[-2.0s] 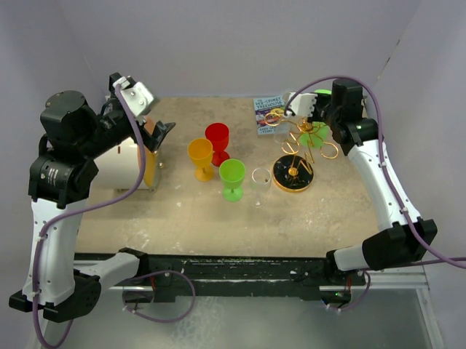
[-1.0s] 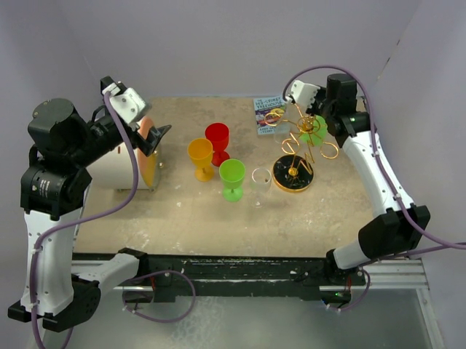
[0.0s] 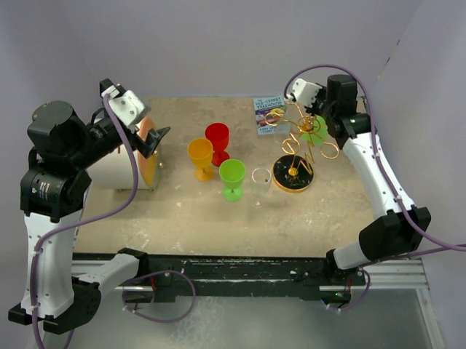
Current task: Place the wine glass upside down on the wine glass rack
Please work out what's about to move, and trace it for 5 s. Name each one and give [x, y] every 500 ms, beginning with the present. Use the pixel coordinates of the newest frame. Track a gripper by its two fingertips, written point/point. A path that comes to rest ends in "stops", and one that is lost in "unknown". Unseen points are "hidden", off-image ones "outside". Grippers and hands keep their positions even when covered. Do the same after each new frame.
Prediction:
green wine glass: [317, 122] [319, 119] [321, 116] stops
green wine glass: [232, 178] [232, 178] [232, 178] [232, 178] [232, 178] [232, 178] [232, 178] [232, 178] [228, 179] [213, 183] [197, 188]
robot's left gripper: [143, 96]/[170, 126] [140, 98]/[168, 128] [138, 99]/[166, 129] [143, 101]/[170, 128] [165, 117]/[185, 140] [203, 136]/[214, 160] [226, 144]/[232, 162] [231, 157]/[234, 166] [231, 168]/[231, 168] [213, 168]/[213, 168] [187, 170]/[187, 170]
robot's right gripper: [331, 101]/[334, 95] [332, 104]/[338, 93] [335, 109]/[344, 95] [349, 107]/[365, 91] [343, 116]/[370, 93] [328, 129]/[353, 103] [326, 129]/[348, 105] [325, 130]/[347, 107] [324, 133]/[346, 110] [324, 137]/[347, 115] [323, 140]/[347, 121]

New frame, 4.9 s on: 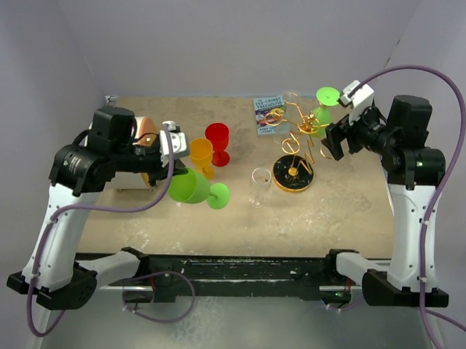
green wine glass: [196, 189] [201, 179] [207, 169] [221, 124] [223, 119] [224, 115] [226, 117] [261, 108] [302, 106] [341, 119] [379, 134]
robot's left gripper: [189, 171]/[189, 171] [188, 165]/[188, 165] [194, 154]/[194, 154] [206, 108]/[206, 108] [209, 101]/[209, 101] [208, 98]/[208, 98] [209, 100]/[209, 100] [192, 101]/[204, 126] [159, 108]/[180, 138] [131, 105]/[161, 128] [133, 104]/[161, 126]
robot's right gripper: [323, 139]/[346, 120] [322, 146]/[345, 129] [323, 146]/[346, 129] [297, 126]/[312, 112] [264, 121]/[275, 108] [256, 117]/[262, 111] [257, 113]/[258, 113] [294, 100]/[294, 100] [344, 96]/[344, 96] [372, 107]/[372, 107] [415, 121]/[415, 121]

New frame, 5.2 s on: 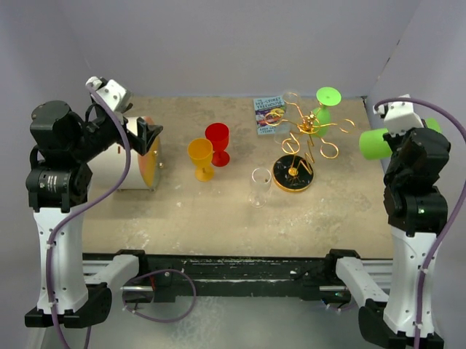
green wine glass: [393, 140] [388, 149] [379, 152] [362, 154] [342, 155] [334, 151] [333, 146] [333, 143] [336, 143] [339, 143] [342, 146]
robot's left gripper: [134, 104]/[162, 125] [136, 107]/[163, 127] [134, 111]/[162, 131] [136, 112]/[163, 131] [137, 114]/[164, 133] [137, 113]/[164, 132] [139, 113]/[165, 133] stops
robot's right gripper: [427, 135]/[427, 135] [421, 137]/[422, 137] [411, 140]/[411, 140] [386, 135]/[386, 135] [360, 134]/[360, 134] [350, 129]/[350, 129] [343, 121]/[343, 121] [340, 120]/[340, 119] [340, 119]/[340, 119] [344, 118]/[344, 118] [350, 125]/[350, 125]

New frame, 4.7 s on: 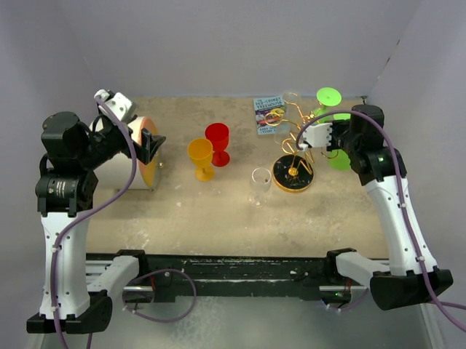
orange wine glass: [202, 158] [202, 158] [202, 158] [202, 158] [202, 158] [202, 158] [202, 158] [202, 158] [202, 158] [193, 167] [189, 168]
robot's left gripper: [139, 115]/[165, 136] [139, 115]/[165, 136] [139, 116]/[165, 137] [139, 116]/[165, 137] [140, 118]/[166, 138] [145, 119]/[169, 137] [176, 126]/[193, 145] [187, 136]/[197, 148] [194, 144]/[197, 148] [190, 154]/[190, 154] [181, 155]/[181, 155]
robot's right gripper: [348, 121]/[348, 121] [352, 126]/[353, 125] [351, 130]/[352, 126] [353, 136]/[356, 126] [354, 148]/[364, 126] [361, 148]/[383, 127] [357, 136]/[387, 116] [352, 136]/[381, 116] [349, 138]/[376, 118] [343, 140]/[371, 120] [322, 140]/[349, 116]

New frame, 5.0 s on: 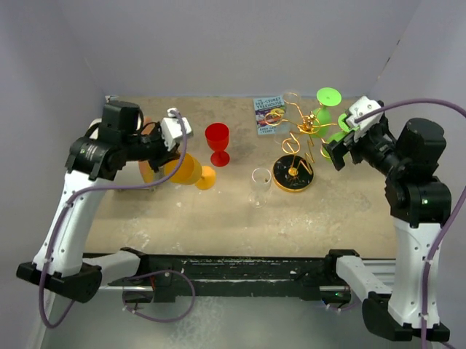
orange wine glass: [188, 171] [199, 134] [203, 113] [202, 111] [202, 111] [207, 111] [230, 98] [252, 96] [254, 107] [260, 117] [268, 125]
robot's left gripper: [182, 156]/[182, 156] [186, 115]/[186, 115] [184, 99]/[184, 99] [183, 97]/[183, 97] [184, 97]/[184, 97] [177, 99]/[187, 112] [135, 97]/[166, 122] [129, 102]/[160, 125] stops
robot's right gripper: [323, 142]/[351, 118] [283, 119]/[297, 100] [249, 110]/[260, 100] [233, 109]/[239, 103] [230, 107]/[233, 106] [235, 104]/[235, 104] [270, 82]/[270, 82] [287, 76]/[287, 75] [273, 90]/[273, 90] [279, 98]/[279, 98] [286, 106]/[286, 105]

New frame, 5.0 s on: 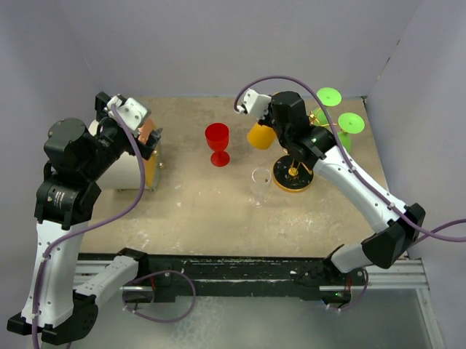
orange wine glass: [267, 124] [272, 129] [273, 130] [272, 136] [269, 138] [266, 139] [263, 140] stops
robot's left gripper: [130, 104]/[161, 127] [132, 104]/[162, 128] [134, 106]/[164, 130] [137, 108]/[166, 131] [138, 108]/[167, 131] [139, 109]/[168, 133] stops
robot's right gripper: [285, 105]/[285, 104] [290, 110]/[290, 110] [292, 112]/[292, 111] [289, 116]/[289, 116] [287, 116]/[287, 116] [284, 116]/[284, 116] [278, 118]/[278, 118] [273, 118]/[273, 118] [273, 119]/[274, 118] [271, 121]/[272, 119] [268, 122]/[270, 119]

